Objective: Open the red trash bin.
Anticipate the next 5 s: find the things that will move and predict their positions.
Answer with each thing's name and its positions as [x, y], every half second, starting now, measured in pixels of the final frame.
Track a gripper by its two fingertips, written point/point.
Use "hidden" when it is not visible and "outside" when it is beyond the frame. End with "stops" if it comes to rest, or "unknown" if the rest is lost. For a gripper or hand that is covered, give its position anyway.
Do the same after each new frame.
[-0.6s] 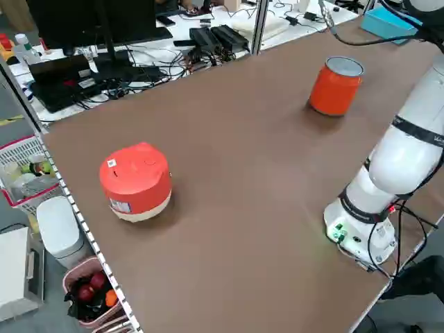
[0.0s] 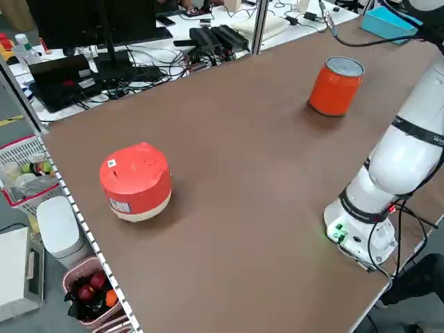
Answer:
black robot gripper: outside outside [303, 19]/[341, 2] [315, 35]/[352, 10] [326, 51]/[364, 18] [331, 60]/[369, 25] [330, 65]/[370, 31] [330, 68]/[369, 39] [330, 68]/[364, 54] [330, 68]/[358, 59] [330, 68]/[356, 59]

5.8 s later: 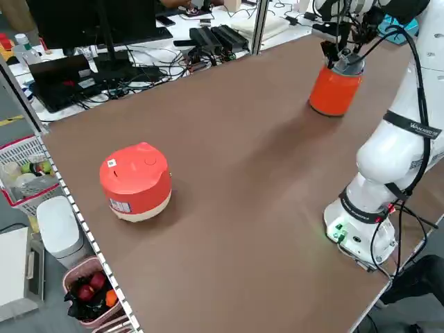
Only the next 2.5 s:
black robot gripper: [330, 68]/[355, 53] [318, 51]/[339, 45] [307, 33]/[323, 37] [292, 22]/[306, 26] [276, 15]/[290, 13] [266, 10]/[280, 5]

